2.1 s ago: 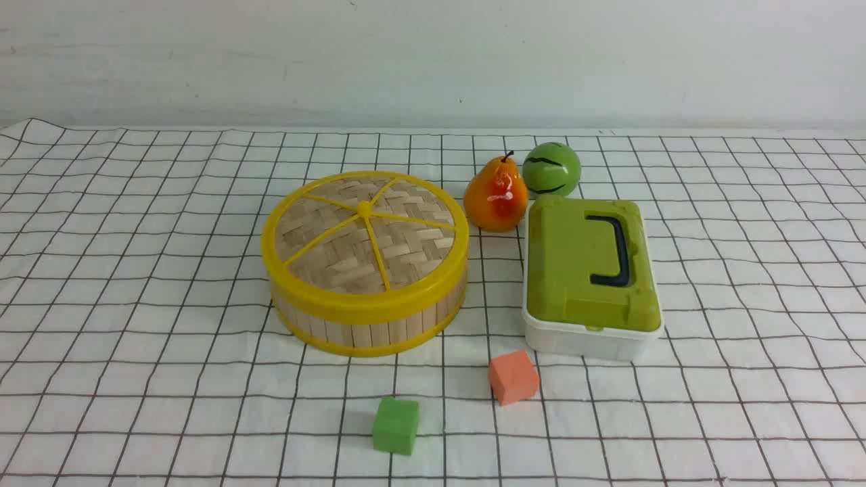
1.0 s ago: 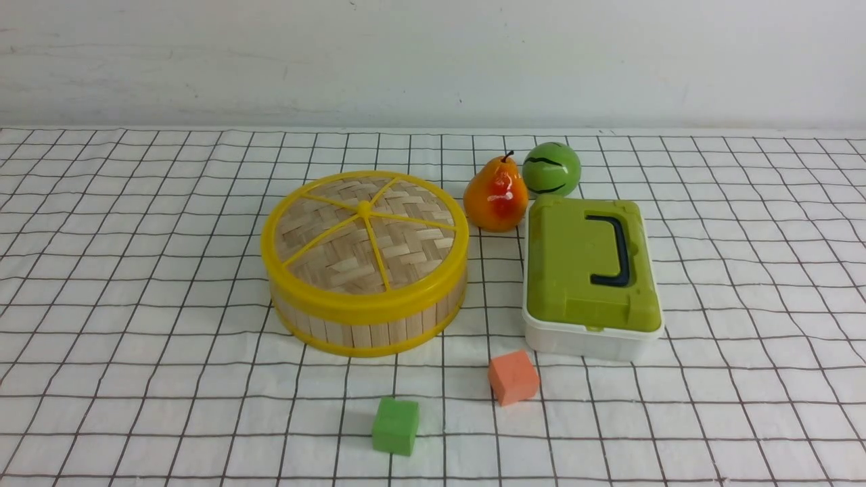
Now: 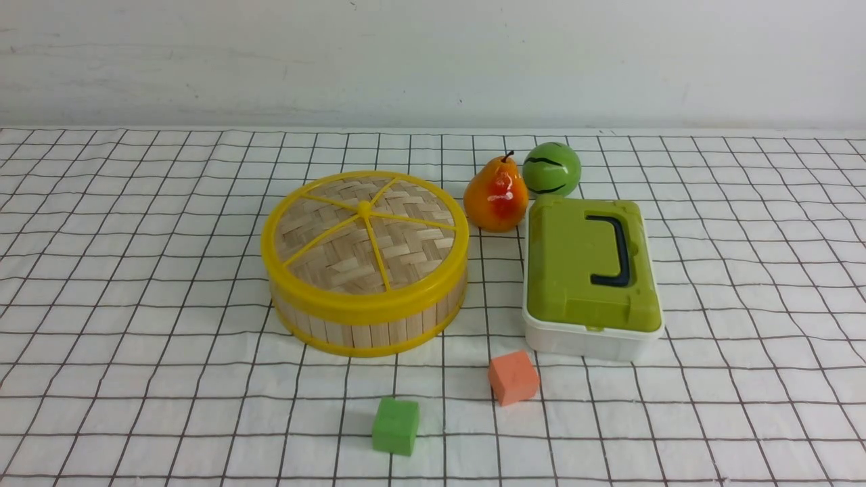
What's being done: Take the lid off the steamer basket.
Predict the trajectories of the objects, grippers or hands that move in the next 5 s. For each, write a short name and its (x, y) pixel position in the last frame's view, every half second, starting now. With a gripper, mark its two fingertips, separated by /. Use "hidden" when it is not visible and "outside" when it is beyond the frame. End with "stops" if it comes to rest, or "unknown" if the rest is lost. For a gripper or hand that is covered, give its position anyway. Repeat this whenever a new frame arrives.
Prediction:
yellow-rimmed woven steamer lid: (365, 241) (365, 241) (365, 241) (365, 241) (365, 241) (365, 241) (365, 241) (338, 238) (201, 225) (102, 231) (141, 299)
robot's left gripper: (64, 483)/(78, 483) outside/(12, 396) outside outside (399, 124)/(399, 124) (386, 124)/(401, 127) (379, 152)/(414, 157) (387, 161)/(399, 162) outside (120, 157)/(134, 154) (135, 205)/(171, 196)

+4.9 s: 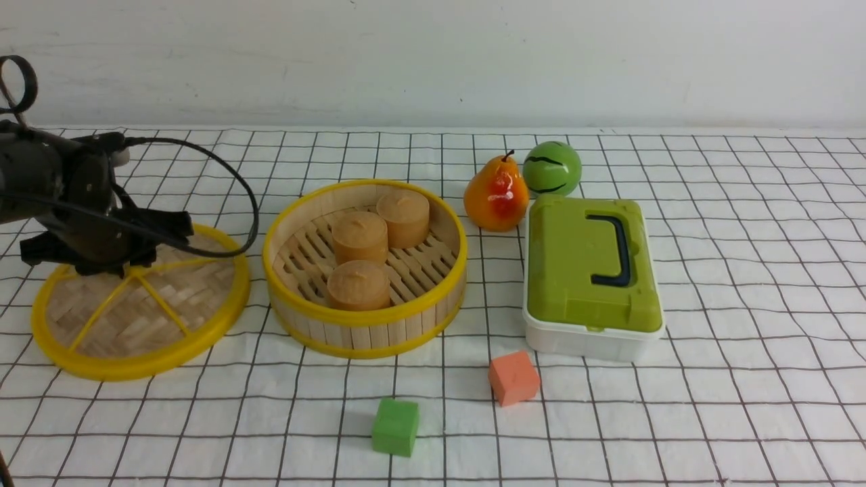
robot's left gripper: (149, 216)/(173, 210) outside outside (16, 304)/(16, 304) (51, 441)/(51, 441) (76, 485)/(76, 485) stops

